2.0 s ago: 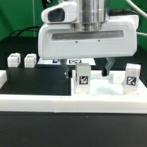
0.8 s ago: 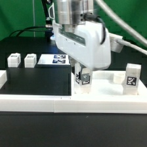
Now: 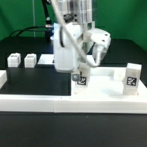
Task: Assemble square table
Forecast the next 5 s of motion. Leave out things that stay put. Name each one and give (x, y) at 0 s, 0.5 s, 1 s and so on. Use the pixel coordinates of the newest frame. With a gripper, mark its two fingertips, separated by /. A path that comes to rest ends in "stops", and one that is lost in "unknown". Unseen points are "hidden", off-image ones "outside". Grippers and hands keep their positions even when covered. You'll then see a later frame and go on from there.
gripper: (80, 74)/(78, 79) (82, 74)/(75, 78) (84, 73)/(73, 80) (86, 72)/(72, 81) (86, 72)/(73, 81) (82, 56)/(83, 64) (78, 53)/(90, 59) (76, 58)/(102, 58) (67, 65)/(94, 64) (62, 82)/(87, 82) (59, 83)/(85, 84)

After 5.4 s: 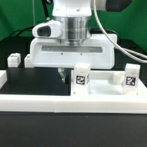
white square tabletop: (107, 87) (106, 87) (105, 87) (90, 84) (77, 80) (65, 79) (60, 79) (72, 80) (62, 80) (65, 81) (72, 82)
white tagged table leg: (82, 79) (82, 79) (80, 79) (73, 77) (71, 74) (72, 73) (75, 72) (93, 71) hidden hidden hidden
white tagged table leg: (131, 80) (131, 80) (130, 80) (117, 74) (107, 68) (94, 63) (85, 60) hidden (64, 59) (68, 59) (69, 58)
gripper: (68, 83)/(76, 83) (71, 83)/(73, 83) (71, 83)/(73, 83) (52, 82)/(55, 82) (50, 82)/(52, 82) (52, 85)/(53, 84) (47, 85)/(48, 84) (67, 85)/(66, 84) (72, 87)/(71, 86) (77, 86)/(76, 85) (101, 83)/(99, 82)

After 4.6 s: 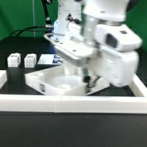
white square tabletop: (68, 81) (73, 82) (67, 84) (88, 85) (86, 86) (100, 86) (98, 87) stops
white tagged table leg: hidden hidden (96, 64) (105, 63) (102, 64) (114, 64) (112, 65) stops
white tagged table leg: (70, 58) (69, 57) (58, 59) (64, 62) (61, 63) (74, 64) (72, 64) stops
gripper: (88, 85)/(86, 84) (100, 83)/(98, 82) (99, 82)/(97, 81) (117, 79)/(115, 79) (114, 80)/(112, 80) (127, 80)/(125, 80) (125, 82)/(119, 80) (125, 83)/(103, 77) (124, 83)/(102, 77) (121, 53)/(96, 45) (74, 26)/(48, 15)

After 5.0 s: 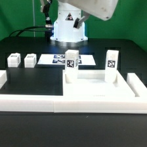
gripper: (74, 26)/(48, 15) (72, 28)/(50, 13) (35, 19)/(30, 4) (31, 24)/(35, 9) (14, 29)/(31, 20) (14, 37)/(36, 31) (17, 45)/(37, 47) (20, 48)/(41, 49) (26, 50)/(45, 49) (22, 51)/(41, 49) (23, 58)/(42, 56)

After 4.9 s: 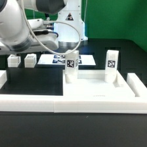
white tagged table leg: (31, 60) (32, 60) (33, 60) (36, 60) (38, 60) (35, 51) (34, 30) (48, 16) (59, 6) (72, 8) (95, 14)
gripper: (20, 56)/(39, 54) (27, 61)/(46, 59) (28, 61)/(46, 59) (32, 62)/(42, 60) (34, 62)/(42, 61) (32, 57)/(41, 55) (30, 36)/(39, 33) (32, 24)/(43, 22) outside (55, 1)/(67, 0) (102, 10)/(116, 7)

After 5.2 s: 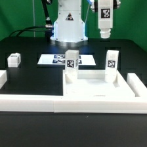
white tagged table leg: (105, 17) (112, 39) (117, 53) (121, 62) (124, 70) (124, 75) (124, 78) stops
gripper: (98, 11)/(112, 9) (103, 28)/(116, 27) (108, 48)/(121, 47) (116, 57)/(129, 56) (117, 65)/(130, 64) (118, 69)/(131, 68) (118, 74)/(131, 73) (116, 74)/(132, 74) (109, 75)/(138, 74) (108, 71)/(137, 70) (109, 61)/(138, 59)

